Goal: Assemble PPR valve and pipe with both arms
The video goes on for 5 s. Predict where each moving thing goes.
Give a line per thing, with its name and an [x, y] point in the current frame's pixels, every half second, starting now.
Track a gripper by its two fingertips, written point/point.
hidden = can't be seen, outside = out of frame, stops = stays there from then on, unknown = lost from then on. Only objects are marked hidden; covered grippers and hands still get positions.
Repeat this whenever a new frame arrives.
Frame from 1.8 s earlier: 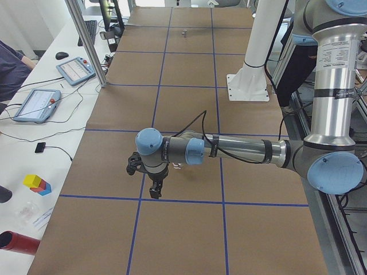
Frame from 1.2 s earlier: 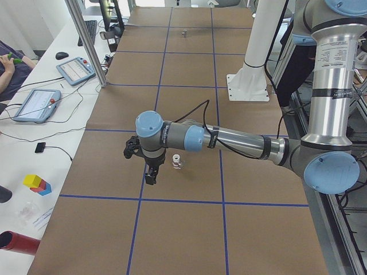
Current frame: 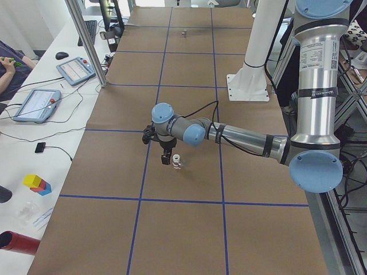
white PPR valve: [177, 162] [177, 162] [177, 162] [176, 161] [178, 146] [181, 111] [181, 89] [178, 79] [175, 74] [174, 76] [172, 79]
robot's left gripper: [168, 163]/[173, 148] [171, 166]/[176, 151] [174, 166]/[178, 152] [175, 165]/[178, 156] [175, 155]/[176, 148] [176, 113]/[176, 107] [183, 81]/[183, 77] [178, 74]/[178, 70] [174, 76]/[174, 72] [172, 80]/[172, 76] [172, 81]/[172, 77]

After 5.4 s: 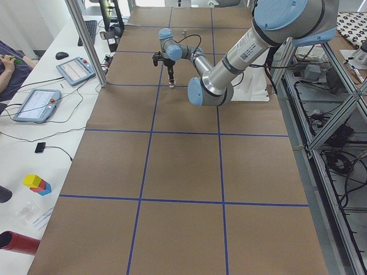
robot's left gripper: [172, 82]/[172, 76] [172, 82]/[171, 73] [172, 90]/[173, 79] [172, 100]/[175, 89] [171, 103]/[175, 92] [171, 103]/[174, 92] [171, 103]/[174, 92] [171, 103]/[174, 92] [171, 103]/[174, 92] [171, 104]/[174, 93] [171, 109]/[175, 98]
robot's right gripper: [179, 6]/[178, 1] [177, 6]/[176, 2] [172, 15]/[172, 11] [175, 29]/[173, 23] [180, 31]/[178, 26] [182, 31]/[180, 27] [184, 33]/[182, 29] [185, 34]/[183, 30] [185, 34]/[183, 31] [184, 33]/[183, 32] [179, 27]/[179, 26]

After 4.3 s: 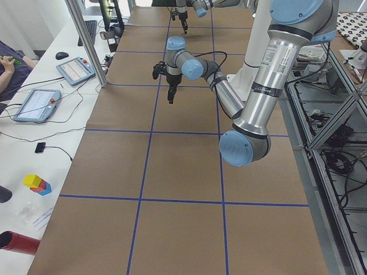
small metal pipe fitting: [184, 33] [183, 31] [176, 31] [170, 32] [173, 45] [175, 59] [172, 63] [171, 67] [170, 69] [170, 70] [170, 72]
robot's left gripper: [171, 104]/[174, 93] [171, 105]/[175, 94] [168, 117]/[173, 106] [158, 133]/[164, 122] [155, 144]/[163, 132] [157, 151]/[164, 137] [157, 154]/[164, 140] stops
robot's right gripper: [184, 33]/[183, 32] [183, 31]/[182, 29] [173, 23]/[172, 22] [170, 30]/[170, 28] [175, 49]/[175, 47] [176, 59]/[175, 57] [173, 64]/[172, 62] [171, 67]/[170, 64] [169, 69]/[169, 66] stops

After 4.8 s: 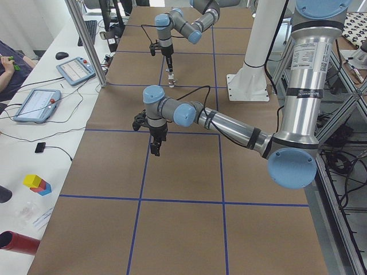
robot's right gripper: [169, 71]/[169, 69] [170, 71]/[169, 69] [170, 71]/[169, 69] [170, 72]/[170, 70] [171, 73]/[170, 70] [171, 73]/[170, 71] [171, 73]/[170, 71] [170, 73]/[170, 71] [171, 74]/[170, 70] [171, 74]/[170, 70] [168, 69]/[167, 61]

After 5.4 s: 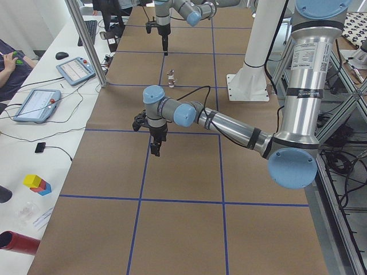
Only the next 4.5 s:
robot's left gripper: [158, 156]/[164, 142] [154, 164]/[161, 150] [157, 183]/[164, 166] [157, 187]/[165, 169] [157, 186]/[165, 169] [157, 186]/[165, 168] [157, 187]/[165, 169] [159, 192]/[166, 173] stops
robot's right gripper: [164, 49]/[165, 41] [163, 17]/[161, 11] [166, 3]/outside [174, 7]/[171, 3] [177, 8]/[176, 4] [178, 3]/outside stops

